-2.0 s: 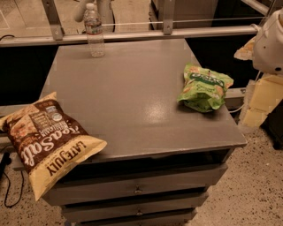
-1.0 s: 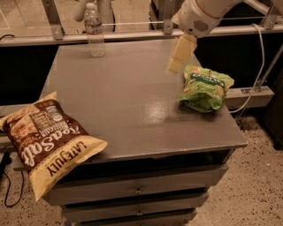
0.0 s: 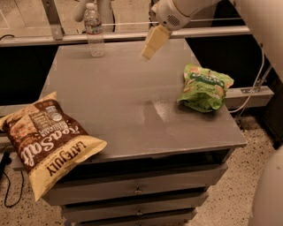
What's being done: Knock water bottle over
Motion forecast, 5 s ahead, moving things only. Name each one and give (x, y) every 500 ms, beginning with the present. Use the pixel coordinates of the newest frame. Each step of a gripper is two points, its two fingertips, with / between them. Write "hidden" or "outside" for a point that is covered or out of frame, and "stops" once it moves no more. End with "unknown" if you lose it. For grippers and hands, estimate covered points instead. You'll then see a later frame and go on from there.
clear plastic water bottle: (95, 31) (95, 31) (95, 31) (95, 31) (95, 31) (95, 31) (95, 31) (97, 29) (103, 26) (110, 28) (116, 30)
robot gripper with yellow fingers: (144, 60)/(144, 51) (116, 51)/(118, 43) (93, 41)/(97, 34) (84, 39)/(88, 32) (76, 38)/(82, 30) (72, 38)/(82, 29) (73, 37)/(84, 29) (85, 34)/(94, 29) (92, 32)/(101, 26) (100, 36)/(107, 29) (107, 40)/(113, 32)

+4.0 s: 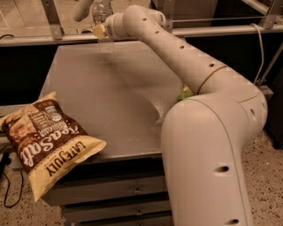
clear plastic water bottle: (103, 26) (110, 28) (116, 30) (121, 37) (124, 53) (126, 69) (124, 75) (121, 76) (122, 77) (123, 74) (122, 68)
robot gripper with yellow fingers: (92, 32)/(101, 26) (100, 36)/(107, 29) (107, 40)/(113, 32) (114, 48)/(119, 39) (120, 64)/(124, 54) (126, 81)/(129, 68) (126, 89)/(128, 75) (123, 91)/(125, 73) (123, 94)/(124, 68) (124, 96)/(125, 65) (124, 95)/(126, 64)

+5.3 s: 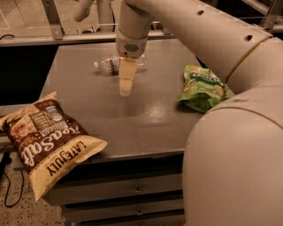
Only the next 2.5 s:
clear plastic water bottle: (121, 64) (123, 69) (124, 73) (123, 70) (122, 68) (122, 67)
robot gripper with yellow fingers: (125, 95)/(126, 63) (126, 93)/(128, 62) (133, 88)/(134, 60) (154, 80)/(155, 57) (174, 73)/(174, 59) (187, 68)/(186, 63)

